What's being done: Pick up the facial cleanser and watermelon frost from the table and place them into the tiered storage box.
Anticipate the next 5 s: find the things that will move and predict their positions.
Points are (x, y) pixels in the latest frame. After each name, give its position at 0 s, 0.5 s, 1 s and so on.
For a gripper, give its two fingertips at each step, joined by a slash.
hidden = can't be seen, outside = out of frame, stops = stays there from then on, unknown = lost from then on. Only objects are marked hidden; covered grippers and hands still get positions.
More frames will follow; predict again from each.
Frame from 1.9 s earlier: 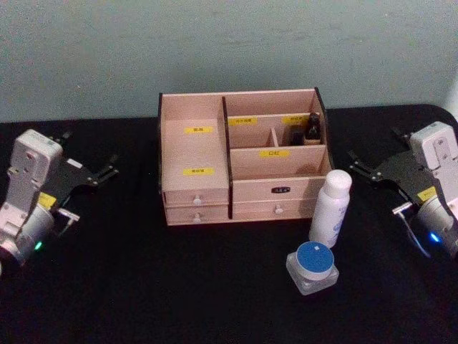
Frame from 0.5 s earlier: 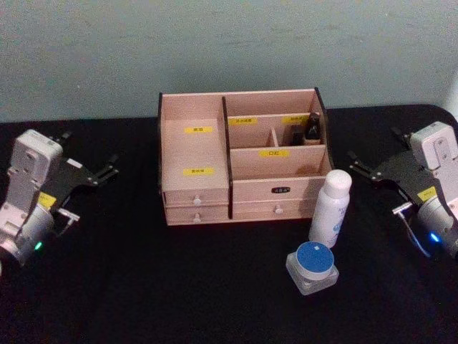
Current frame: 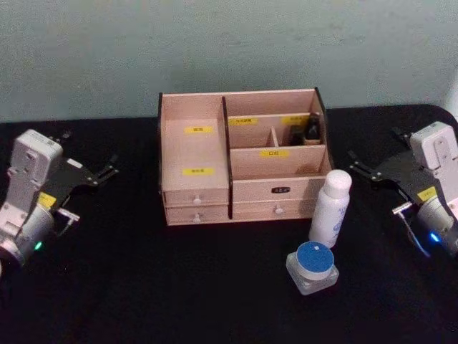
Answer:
robot's right gripper: (353, 154)/(394, 131) (353, 154)/(394, 131) (353, 154)/(394, 131) (360, 161)/(402, 138) (370, 192)/(412, 168) (358, 224)/(395, 198) (333, 220)/(369, 195) (319, 210)/(356, 186) (313, 208)/(349, 185) stops

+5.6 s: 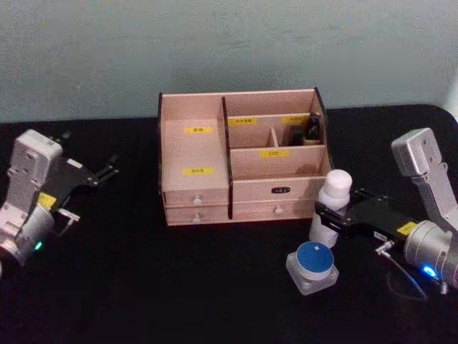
white spray bottle: (331, 209) (332, 204) (333, 198) (333, 187) (326, 153) (312, 124) (293, 108) (277, 100) (269, 100) (265, 102) (264, 108)
robot's right gripper: (319, 206)/(343, 191) (320, 205)/(342, 191) (320, 203)/(342, 189) (325, 180)/(347, 166) (318, 149)/(341, 133) (300, 116)/(322, 102) (282, 101)/(304, 88) (264, 94)/(286, 81) (259, 96)/(280, 83) (254, 97)/(275, 84) (254, 103)/(274, 91)

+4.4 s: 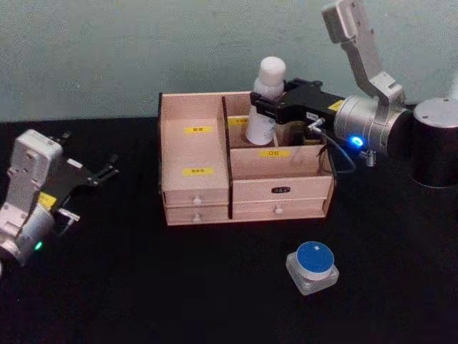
white spray bottle: (266, 101) (265, 105) (263, 118) (263, 130) (263, 134) (258, 130) stops
robot's right gripper: (255, 96)/(276, 83) (254, 101)/(275, 88) (253, 114)/(273, 101) (252, 125)/(272, 112) (253, 129)/(273, 116) (252, 131)/(275, 116) (248, 134)/(281, 113) (249, 132)/(282, 111) (263, 146)/(295, 119) (285, 222)/(308, 183) (305, 266)/(322, 223)

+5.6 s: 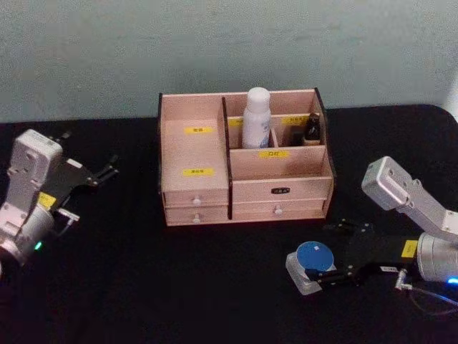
robot's right gripper: (309, 272)/(326, 230) (305, 275)/(321, 233) (304, 278)/(321, 237) (304, 280)/(321, 238) (304, 280)/(321, 238) (304, 279)/(321, 238) (305, 280)/(322, 239) (307, 280)/(324, 238) (307, 279)/(323, 239) (308, 274)/(320, 244) (308, 274)/(320, 244)

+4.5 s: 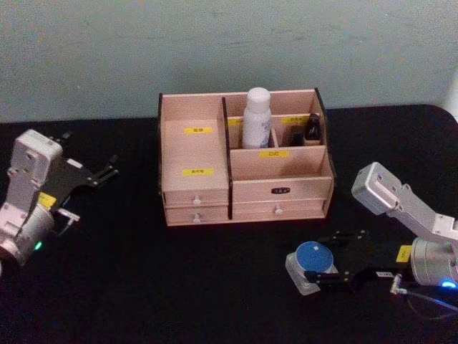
clear jar with blue lid: (312, 269) (311, 267) (310, 266) (299, 241) (285, 209) (259, 179) (232, 150) (207, 136) (200, 129) (195, 133) (194, 136)
robot's right gripper: (308, 274)/(320, 244) (308, 274)/(320, 244) (308, 274)/(320, 244) (301, 254)/(314, 224) (286, 214)/(302, 185) (260, 182)/(277, 156) (228, 151)/(246, 127) (202, 135)/(221, 112) (192, 130)/(211, 109) (188, 135)/(206, 113) (187, 136)/(206, 115)

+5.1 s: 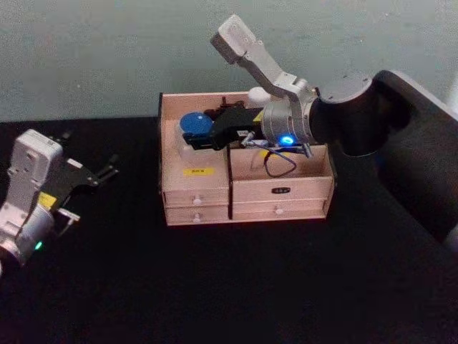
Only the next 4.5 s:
robot's right gripper: (187, 136)/(206, 115) (185, 140)/(209, 112) (184, 141)/(210, 111) (184, 141)/(210, 111) (184, 132)/(211, 101) (209, 138)/(236, 103) (278, 144)/(315, 115) (351, 135)/(394, 120) (365, 159)/(407, 148) (357, 175)/(397, 164)

